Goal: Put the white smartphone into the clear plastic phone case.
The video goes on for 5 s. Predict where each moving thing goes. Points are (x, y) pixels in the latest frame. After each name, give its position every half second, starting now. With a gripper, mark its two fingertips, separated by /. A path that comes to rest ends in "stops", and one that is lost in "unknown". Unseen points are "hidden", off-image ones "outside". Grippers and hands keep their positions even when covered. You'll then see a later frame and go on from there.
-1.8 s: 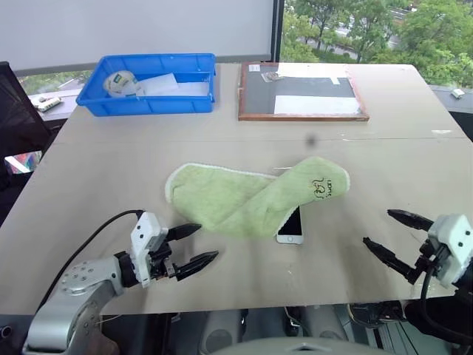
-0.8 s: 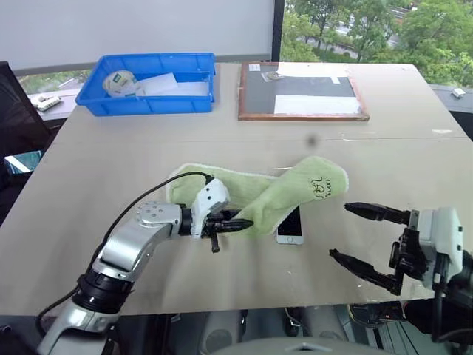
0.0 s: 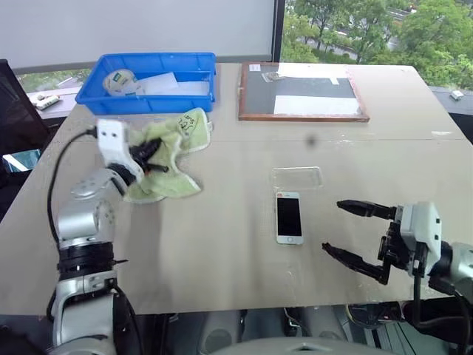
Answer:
clear plastic phone case: (297, 177) (297, 177) (297, 177) (297, 177) (297, 177) (297, 177) (296, 175) (275, 172) (240, 193) (234, 198) (234, 198)
left gripper: (160, 138)/(162, 141) (180, 141)/(195, 149) (217, 158)/(230, 179) (255, 179)/(254, 210) (278, 182)/(276, 206) (286, 179)/(288, 194) (287, 182)/(288, 189) (265, 180)/(266, 182) (229, 203)/(230, 207) (232, 206)/(233, 226) (256, 212)/(259, 239)
right gripper: (336, 203)/(322, 245) (338, 206)/(322, 246) (338, 207)/(321, 246) (341, 208)/(321, 247) (344, 208)/(323, 246) (344, 205)/(323, 243) (344, 206)/(322, 243) (343, 204)/(320, 239) (328, 204)/(306, 229) (319, 202)/(299, 226) (318, 201)/(298, 225)

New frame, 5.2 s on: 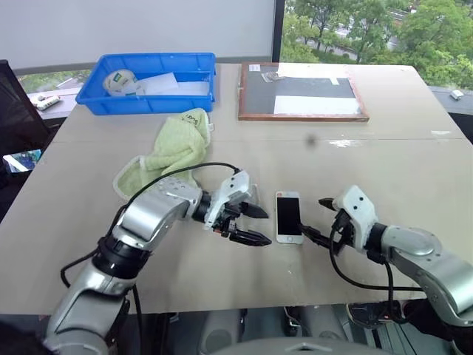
light green towel: (166, 159) (166, 159) (166, 159) (156, 163) (166, 159) (160, 163) (166, 159) stops
clear plastic phone case: (234, 198) (234, 198) (234, 198) (225, 201) (232, 198) (228, 200) (234, 198) (233, 199) (232, 199) (273, 207) (299, 214)
white smartphone: (289, 217) (289, 217) (295, 216) (288, 207) (295, 208) (290, 208) (313, 215) (322, 215) (330, 215) (344, 205) (347, 209)
left gripper: (269, 217)/(272, 243) (277, 235)/(276, 260) (289, 235)/(288, 260) (296, 204)/(294, 227) (228, 185)/(234, 215) (214, 188)/(225, 217) (228, 191)/(238, 217) (236, 200)/(242, 217) (243, 209)/(245, 217) (282, 218)/(282, 223) (311, 224)/(310, 232)
right gripper: (319, 201)/(299, 226) (338, 207)/(315, 231) (346, 225)/(327, 257) (331, 209)/(310, 235) (305, 196)/(293, 226) (296, 198)/(289, 223) (319, 209)/(310, 232) (329, 209)/(317, 232) (338, 209)/(325, 232) (355, 200)/(338, 223) (357, 202)/(341, 228)

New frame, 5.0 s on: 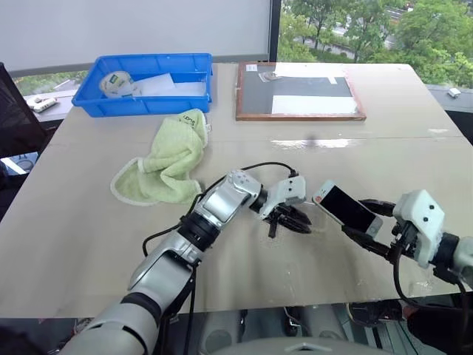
white smartphone: (347, 209) (322, 201) (315, 207) (312, 212) (310, 213) (310, 213) (309, 214) (309, 214) (309, 214) (306, 214) (295, 212)
left gripper: (311, 224)/(310, 232) (279, 180)/(286, 212) (259, 185)/(269, 219) (247, 194)/(256, 227) (244, 197)/(253, 231) (246, 197)/(255, 231) (249, 199)/(258, 228) (258, 200)/(263, 218) (266, 201)/(268, 209) (269, 202)/(270, 205) (265, 202)/(266, 204)
right gripper: (357, 202)/(341, 228) (330, 192)/(321, 220) (320, 196)/(315, 223) (315, 201)/(313, 228) (314, 202)/(312, 228) (313, 201)/(313, 228) (316, 205)/(316, 228) (326, 211)/(326, 226) (337, 218)/(337, 223) (336, 217)/(336, 220) (323, 212)/(323, 215)

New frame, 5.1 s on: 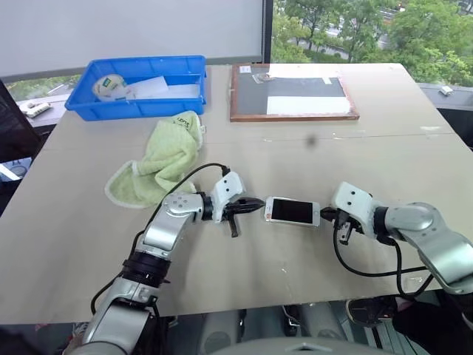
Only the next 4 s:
light green towel: (160, 163) (160, 163) (163, 164) (167, 166) (171, 167) (171, 167) (170, 167) (166, 164) (166, 164)
clear plastic phone case: (291, 212) (290, 215) (293, 217) (295, 219) stops
white smartphone: (292, 212) (290, 215) (293, 217) stops
left gripper: (265, 202)/(265, 204) (261, 200)/(262, 203) (267, 203)/(267, 206) (272, 208)/(273, 210) (277, 212)/(278, 215) (277, 213)/(278, 216) (273, 206)/(276, 212) (247, 180)/(262, 201) (218, 200)/(236, 225)
right gripper: (320, 212)/(320, 214) (321, 217)/(321, 220) (319, 213)/(319, 216) (312, 216)/(312, 219) (305, 218)/(305, 221) (307, 220)/(307, 223) (312, 216)/(309, 222) (342, 193)/(325, 213) (391, 221)/(367, 248)

